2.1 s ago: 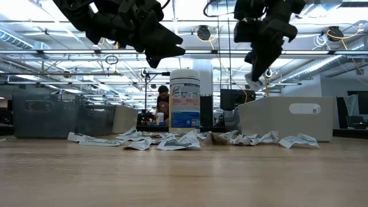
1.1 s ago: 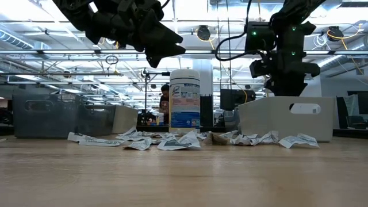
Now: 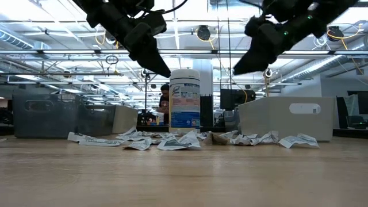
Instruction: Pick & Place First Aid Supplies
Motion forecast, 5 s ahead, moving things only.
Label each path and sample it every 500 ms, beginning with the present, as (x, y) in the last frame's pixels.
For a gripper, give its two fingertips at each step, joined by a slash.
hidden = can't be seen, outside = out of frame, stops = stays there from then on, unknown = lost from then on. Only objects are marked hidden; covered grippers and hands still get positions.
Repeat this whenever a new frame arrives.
white gauze packet: (183, 135) (183, 135) (183, 135) (183, 135) (183, 135) (183, 135) (181, 135) (180, 132) (180, 127) (184, 124) (184, 129)
robot's left gripper: (171, 76)/(171, 74) (170, 78)/(169, 77) (180, 93)/(179, 95) (186, 111)/(185, 113) (185, 127)/(184, 130) (184, 132)/(183, 135) (178, 134)/(178, 134) (163, 130)/(163, 130) (167, 122)/(166, 122) (175, 120)/(175, 120) (171, 127)/(171, 127)
robot's right gripper: (234, 65)/(234, 70) (232, 44)/(230, 52) (232, 43)/(229, 51) (235, 33)/(232, 42) (237, 32)/(234, 40) (237, 32)/(234, 40) (237, 32)/(234, 40) (237, 32)/(234, 40) (236, 28)/(233, 36) (235, 24)/(232, 32) (236, 24)/(232, 32)

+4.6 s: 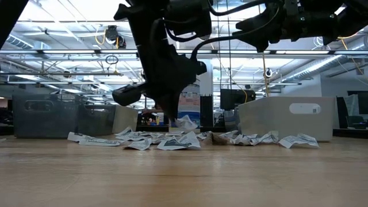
white gauze packet: (186, 123) (183, 131) (178, 134) stops
white gauze packet: (204, 135) (204, 135) (204, 135) (204, 135) (204, 135) (204, 135) (204, 135) (204, 131) (203, 110) (202, 89) (201, 71)
robot's left gripper: (175, 120)/(175, 120) (170, 129)/(170, 129) (170, 131)/(169, 131) (181, 118)/(182, 116) (194, 107)/(197, 106) (198, 102)/(201, 100) (201, 113)/(205, 111) (203, 136)/(207, 136) (202, 139)/(203, 139) (203, 115)/(204, 115) (205, 70)/(205, 70)
robot's right gripper: (235, 24)/(232, 32) (236, 24)/(232, 32) (236, 24)/(232, 32) (236, 25)/(233, 33) (237, 24)/(233, 31) (241, 12)/(238, 21) (241, 13)/(238, 22) (242, 15)/(238, 23) (242, 14)/(238, 22) (242, 15)/(238, 25) (229, 33)/(228, 42)

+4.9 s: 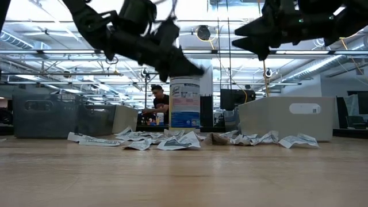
white gauze packet: (201, 72) (204, 64) (204, 65) (205, 66) (227, 62) (251, 79) (274, 96) hidden hidden hidden hidden
robot's left gripper: (205, 73)/(205, 73) (208, 63)/(208, 63) (209, 62)/(209, 62) (208, 62)/(209, 62) (200, 65)/(203, 59) (189, 77)/(191, 69) (188, 79)/(190, 71) (188, 79)/(190, 71) (185, 81)/(186, 72) (167, 76)/(167, 67) (144, 68)/(142, 60)
robot's right gripper: (234, 31)/(232, 40) (212, 50)/(214, 57) (208, 57)/(209, 62) (210, 60)/(210, 60) (230, 54)/(230, 54) (263, 70)/(263, 70) (276, 84)/(276, 84) (277, 98)/(275, 98) (277, 89)/(272, 91) (240, 76)/(236, 78) (225, 99)/(222, 100)

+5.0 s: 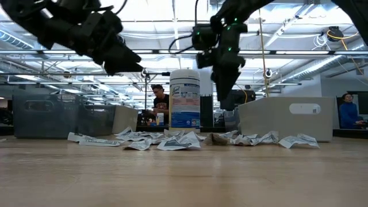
white gauze packet: (221, 136) (221, 136) (221, 136) (222, 132) (212, 96) (231, 79) hidden hidden hidden hidden hidden
robot's left gripper: (144, 68)/(142, 60) (125, 82)/(121, 74) (119, 87)/(115, 79) (120, 84)/(115, 77) (115, 88)/(110, 81) (107, 85)/(101, 78) (101, 82)/(94, 75) (98, 79)/(91, 71) (98, 77)/(90, 69) stops
robot's right gripper: (225, 99)/(222, 100) (220, 126)/(217, 125) (221, 134)/(219, 132) (220, 129)/(220, 129) (207, 97)/(207, 97) (225, 81)/(225, 81) (251, 76)/(251, 76) (270, 103)/(270, 103) (269, 104)/(267, 105) (267, 85)/(264, 87) (288, 68)/(281, 75)

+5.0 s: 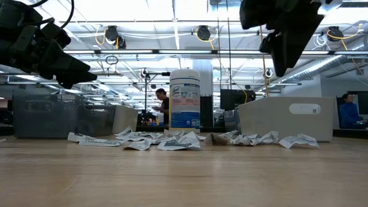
white gauze packet: (299, 141) (299, 141) (300, 141) (303, 141) (305, 123) (310, 86) (304, 67) (302, 75) (290, 85) hidden hidden
white plastic bin: (286, 119) (286, 119) (289, 118) (296, 116) (302, 117) (308, 119) stops
robot's right gripper: (288, 68)/(281, 75) (298, 85)/(288, 91) (306, 128)/(294, 128) (310, 142)/(299, 140) (315, 129)/(315, 129) (314, 89)/(313, 89) (308, 71)/(308, 71) (305, 75)/(304, 75) (293, 95)/(293, 95) (304, 106)/(296, 106) (302, 96)/(293, 96)

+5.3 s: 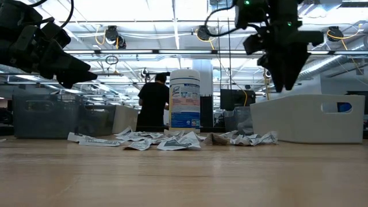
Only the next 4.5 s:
white gauze packet: (266, 138) (266, 138) (266, 138) (266, 138) (266, 138) (265, 139) (265, 110) (265, 73) hidden hidden
robot's right gripper: (288, 86)/(280, 87) (265, 77)/(257, 79) (279, 84)/(269, 87) (287, 127)/(276, 125) (289, 140)/(278, 137) (283, 138)/(282, 138) (282, 104)/(282, 104) (278, 73)/(278, 73) (293, 82)/(293, 82) (298, 110)/(298, 110)

